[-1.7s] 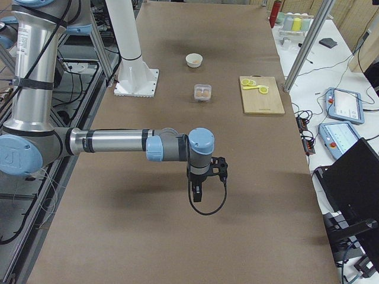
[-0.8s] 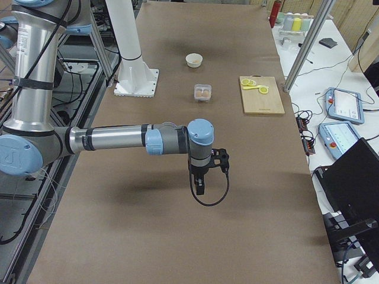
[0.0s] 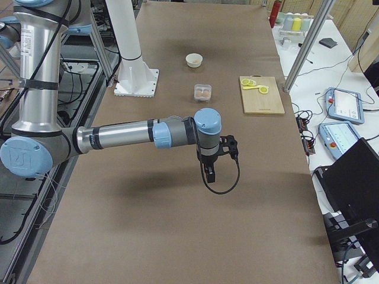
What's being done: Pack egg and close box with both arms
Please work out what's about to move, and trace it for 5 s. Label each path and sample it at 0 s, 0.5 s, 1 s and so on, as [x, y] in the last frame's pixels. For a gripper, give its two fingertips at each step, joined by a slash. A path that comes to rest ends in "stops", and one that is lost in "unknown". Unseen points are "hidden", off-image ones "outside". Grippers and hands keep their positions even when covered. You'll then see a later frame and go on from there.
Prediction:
robot's left gripper: outside outside outside/[219, 1] [211, 13]/[215, 16] [203, 31]/[208, 35] [194, 45]/[200, 50] [191, 54]/[196, 58] [192, 58]/[195, 61] stops
robot's right gripper: [206, 161]/[210, 180] [209, 155]/[214, 174] [216, 142]/[219, 159] [221, 127]/[222, 143] [219, 114]/[220, 129] [214, 105]/[213, 119] [210, 97]/[209, 110] [208, 95]/[208, 107] stops

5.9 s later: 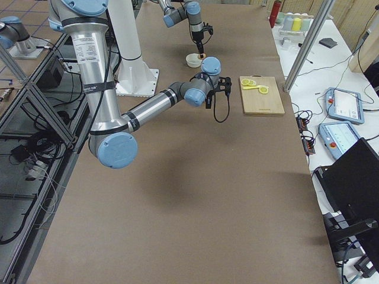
robot's left gripper: [201, 54]/[202, 57] [206, 56]/[204, 58] [210, 64]/[207, 64] [209, 73]/[204, 73] [204, 78]/[198, 78] [204, 81]/[198, 82] [202, 84]/[196, 85] stops

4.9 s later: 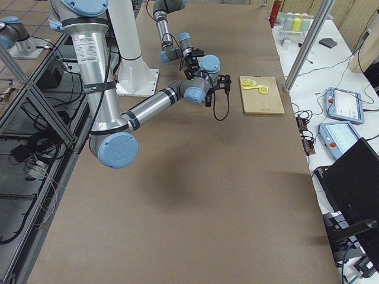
robot's left gripper: [203, 83]/[195, 84] [208, 77]/[201, 78] [216, 64]/[210, 66] [223, 46]/[218, 47] [224, 34]/[220, 34] [224, 32]/[221, 32] [226, 30]/[222, 30] [234, 15]/[232, 15] [238, 2]/[237, 3] outside/[228, 1] outside/[213, 1]
robot's right gripper: [208, 91]/[208, 105] [208, 91]/[208, 105] [208, 92]/[207, 105] [203, 95]/[203, 99] [205, 90]/[205, 90] [207, 83]/[207, 83] [209, 78]/[209, 78] [220, 80]/[219, 83] [230, 84]/[228, 96] [237, 95]/[236, 108] [241, 104]/[242, 118]

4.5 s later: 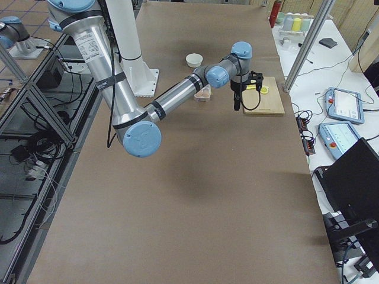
robot's left gripper: outside/[228, 1] outside/[213, 1] outside stops
robot's right gripper: [237, 95]/[236, 109] [241, 105]/[242, 118] [244, 122]/[246, 137] [230, 156]/[233, 173] [203, 180]/[204, 200] [194, 178]/[194, 198] [197, 176]/[196, 196] stops

